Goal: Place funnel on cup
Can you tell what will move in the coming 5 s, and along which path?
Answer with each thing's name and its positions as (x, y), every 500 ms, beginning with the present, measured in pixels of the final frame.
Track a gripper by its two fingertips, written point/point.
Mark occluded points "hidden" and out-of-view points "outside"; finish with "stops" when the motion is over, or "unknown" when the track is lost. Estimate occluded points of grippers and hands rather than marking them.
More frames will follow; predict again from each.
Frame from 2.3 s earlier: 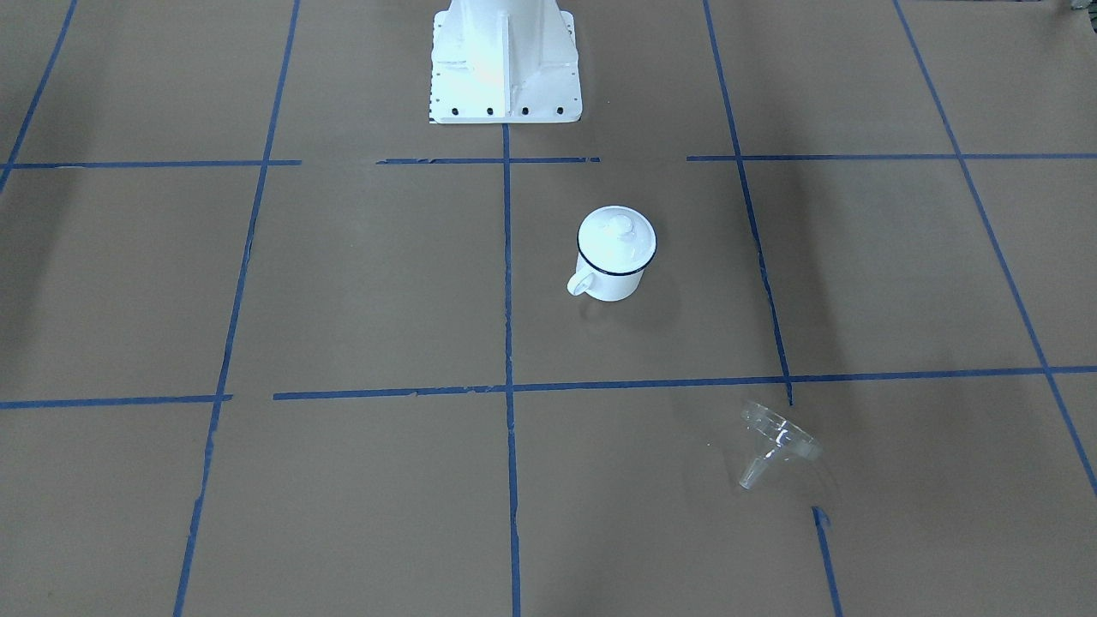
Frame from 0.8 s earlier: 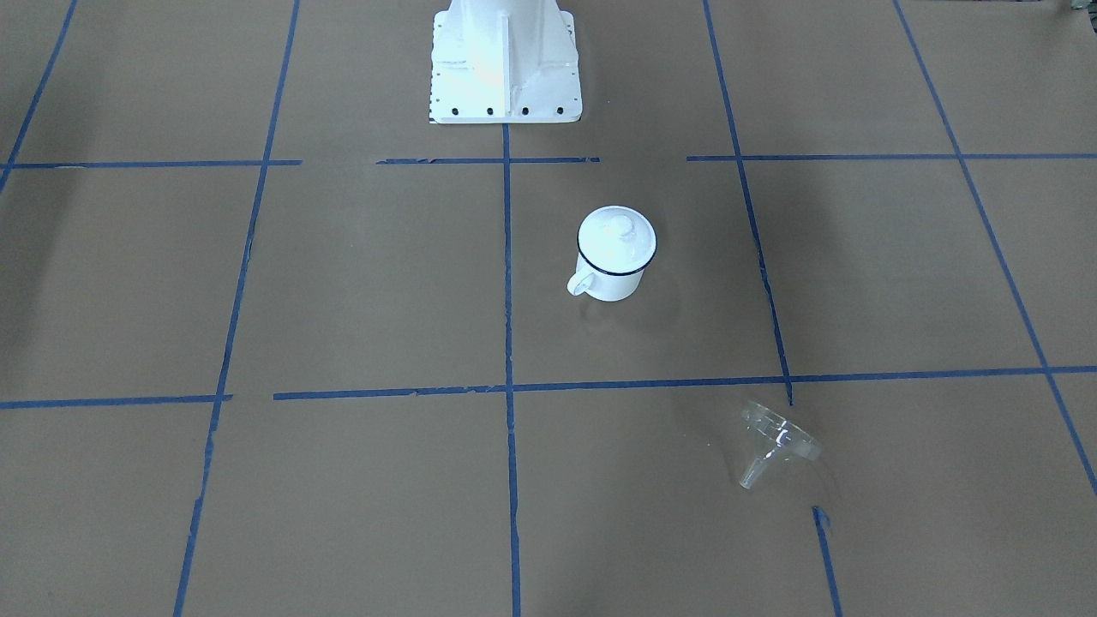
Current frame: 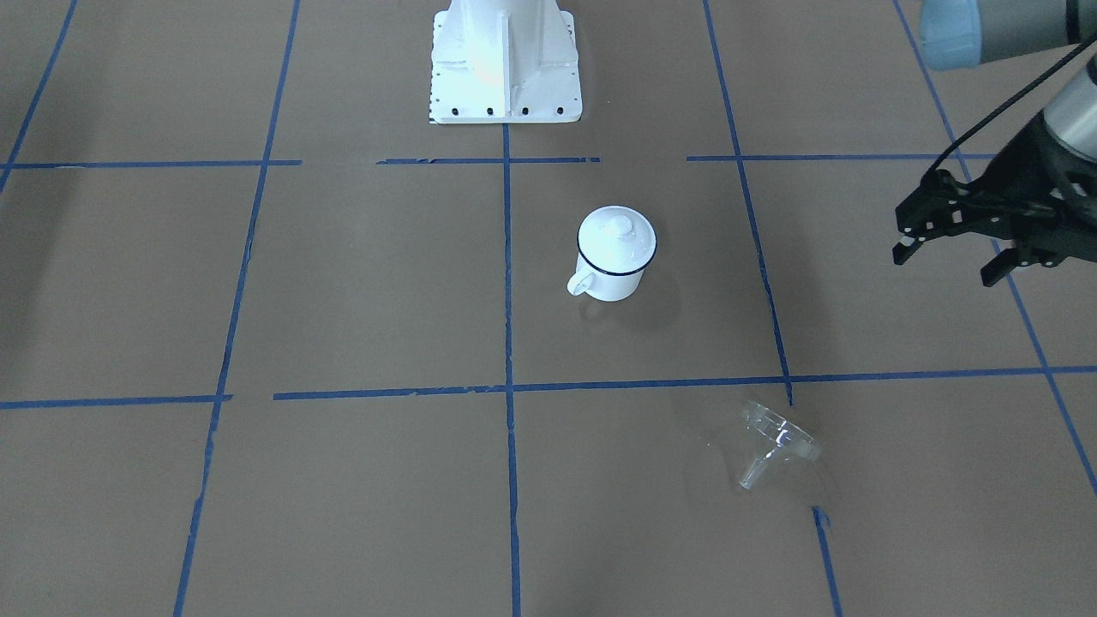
white round lid: (617, 238) (617, 238) (617, 238) (617, 238) (617, 238) (617, 238) (617, 238) (617, 238) (616, 238) (615, 238) (653, 244)
robot's left gripper: (984, 281)/(902, 261) (843, 265)/(767, 249) (741, 234)/(672, 227) (686, 224)/(621, 220) (660, 228)/(604, 226) (648, 226)/(600, 224) (642, 227)/(598, 226) (635, 230)/(599, 228) (632, 230)/(602, 228) (629, 229)/(605, 227) (643, 220)/(618, 219)

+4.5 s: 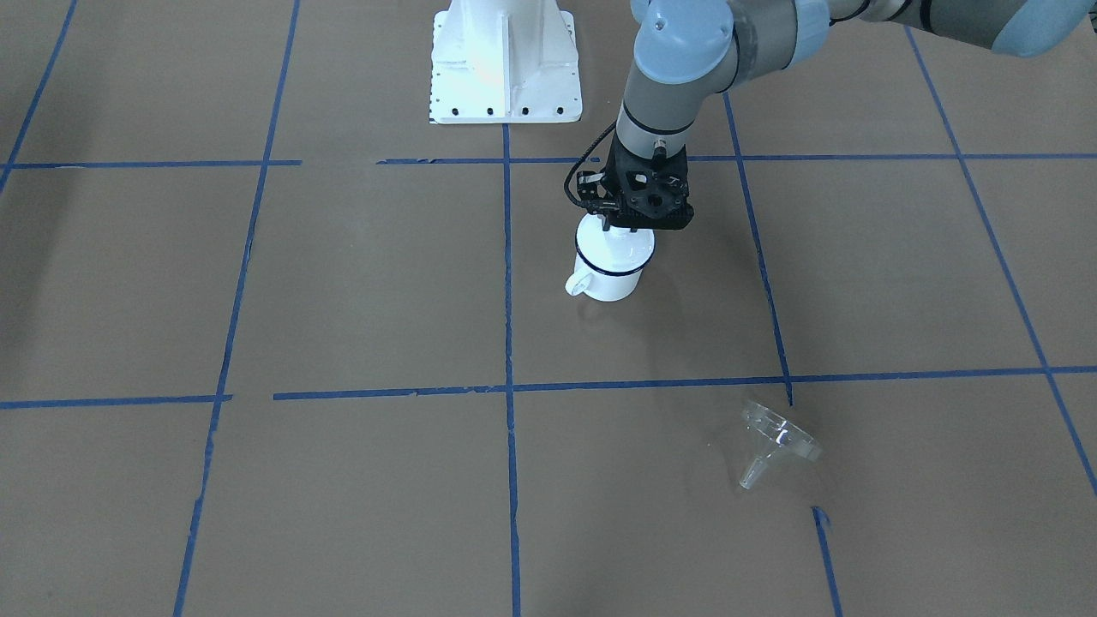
white round lid: (615, 238) (654, 244) (693, 249) (731, 255) (733, 262) (730, 269) (726, 276) stops
robot's left gripper: (629, 228)/(605, 227) (644, 220)/(619, 218) (714, 210)/(687, 208) (753, 238)/(727, 236) (737, 256)/(713, 254) (737, 260)/(714, 258) (745, 263)/(718, 261) (758, 261)/(699, 256) (759, 279)/(697, 280) (759, 317)/(706, 327) (818, 371)/(777, 393)

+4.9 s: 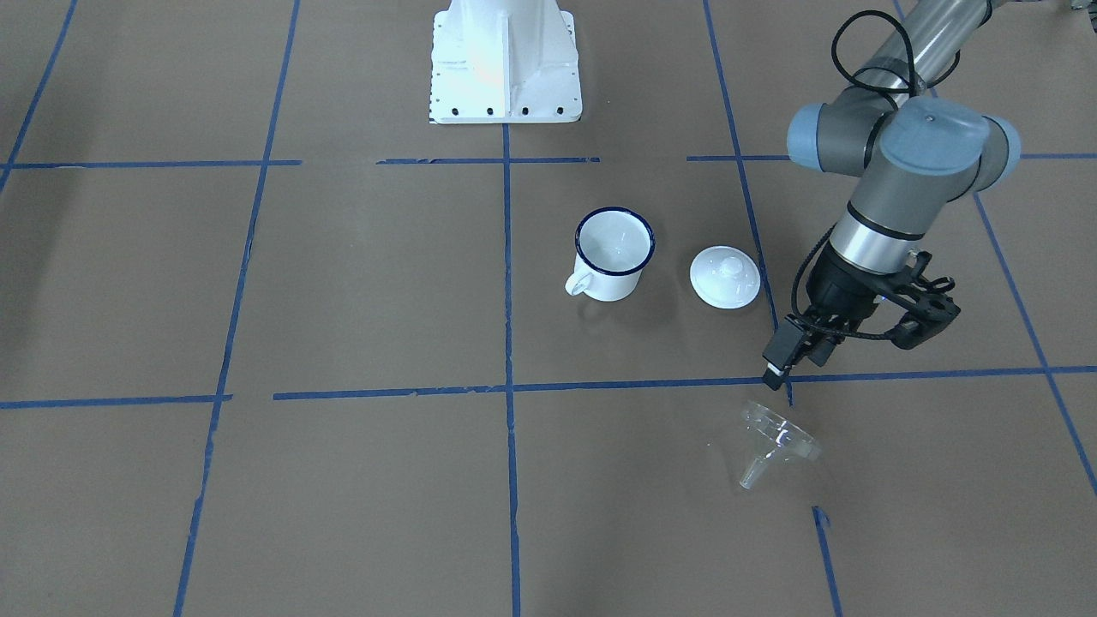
clear funnel: (776, 442) (776, 442) (776, 442) (776, 442) (776, 442) (776, 442) (784, 443) (788, 433) (767, 381) (744, 328) (722, 274)
robot's left gripper: (812, 365)/(769, 386) (836, 393)/(798, 416) (824, 417)/(788, 441) (803, 432)/(768, 458) (793, 433)/(758, 459) (780, 437)/(751, 458) (769, 450)/(764, 454) (776, 439)/(772, 442) (756, 400)/(752, 402) (741, 345)/(737, 347) (709, 274)/(703, 276)

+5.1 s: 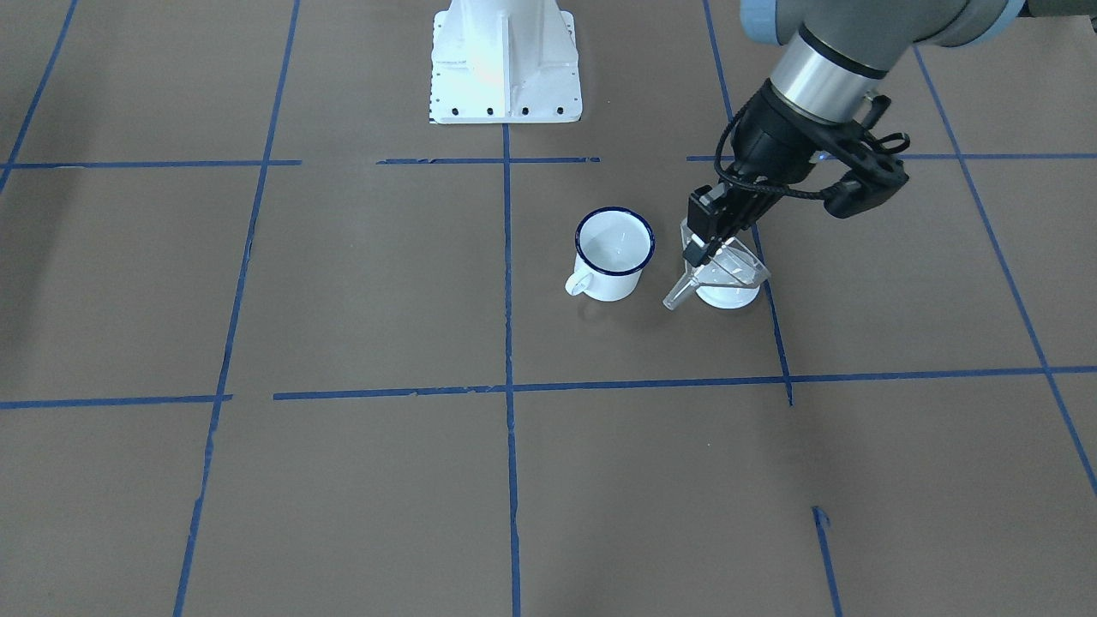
clear funnel: (718, 266) (683, 215) (661, 188) (648, 178) (639, 185) (631, 195) (624, 205) (620, 222) (617, 233) stops
robot's left gripper: (698, 263)/(692, 265) (641, 210)/(634, 212) (622, 180)/(614, 181) (611, 178)/(603, 180) (595, 196)/(588, 197) (598, 204)/(591, 205) (589, 213)/(583, 214) (605, 209)/(561, 216) (605, 190)/(540, 196) (628, 218)/(556, 218) (781, 278)/(700, 267)

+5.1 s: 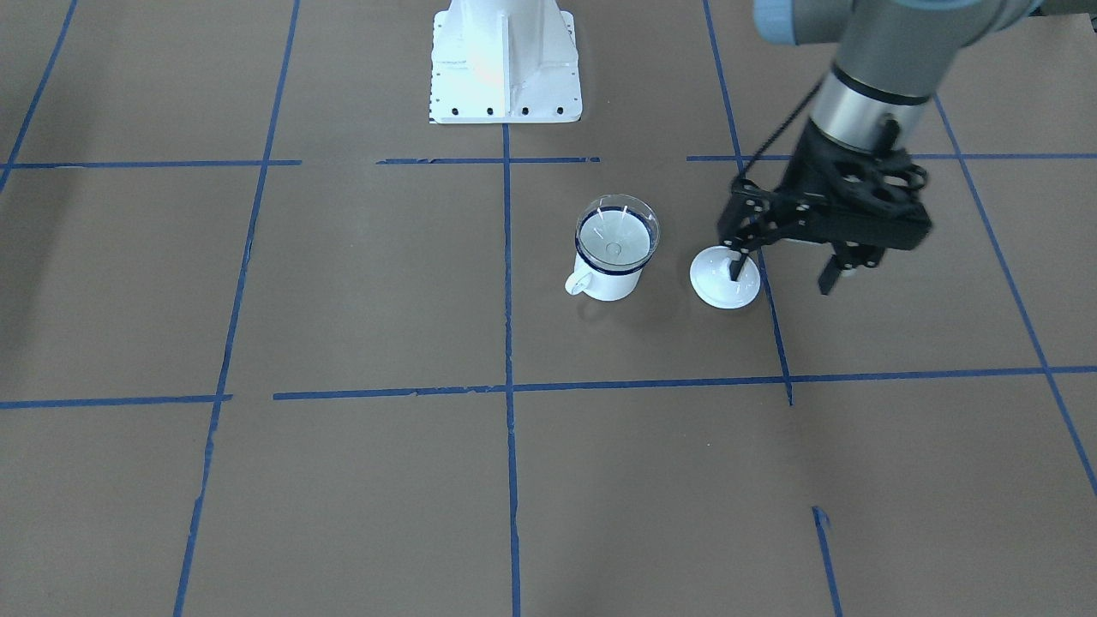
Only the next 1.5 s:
robot's left gripper: (816, 290)/(734, 278) (1079, 308)/(994, 290) outside outside

